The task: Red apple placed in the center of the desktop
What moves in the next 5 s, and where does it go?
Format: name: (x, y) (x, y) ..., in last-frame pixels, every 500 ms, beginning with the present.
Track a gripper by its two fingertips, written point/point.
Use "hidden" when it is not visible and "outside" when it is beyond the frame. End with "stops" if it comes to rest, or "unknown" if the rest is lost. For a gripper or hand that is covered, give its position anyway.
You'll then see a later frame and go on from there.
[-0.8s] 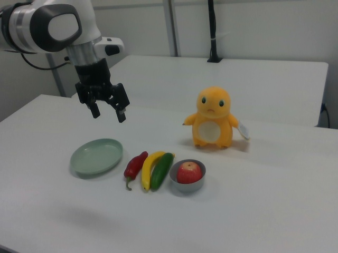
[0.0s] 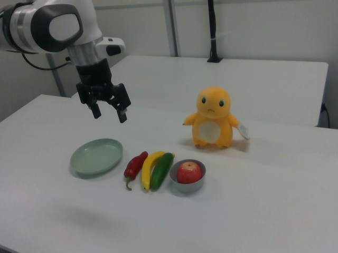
red apple: (189, 174) (189, 174) (189, 174) (189, 174) (189, 174) (189, 174) (189, 174) (190, 174) (190, 174) (187, 167) (180, 154)
gripper: (123, 121)/(100, 117) (123, 121)/(100, 117) (125, 121)/(101, 118) (144, 121)/(117, 118) (184, 130)/(156, 125) (201, 144)/(174, 139) (206, 160)/(181, 154) (204, 169)/(179, 163) (204, 174)/(181, 168) (199, 171)/(180, 166) (192, 157)/(173, 151)

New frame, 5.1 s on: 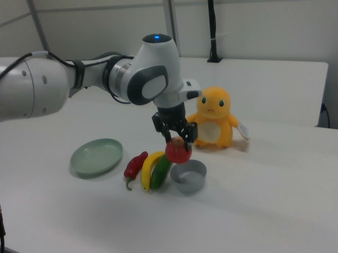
red apple: (178, 150) (161, 137) (144, 124) (143, 131) (141, 139) stops
gripper: (189, 149)/(171, 144) (160, 125)/(144, 120) (151, 123)/(137, 118) (148, 133)/(133, 129) (148, 140)/(134, 135) (148, 139)/(130, 133) (144, 132)/(125, 126) (132, 122)/(111, 117) (120, 121)/(98, 116) (116, 123)/(94, 116) (116, 124)/(94, 118)

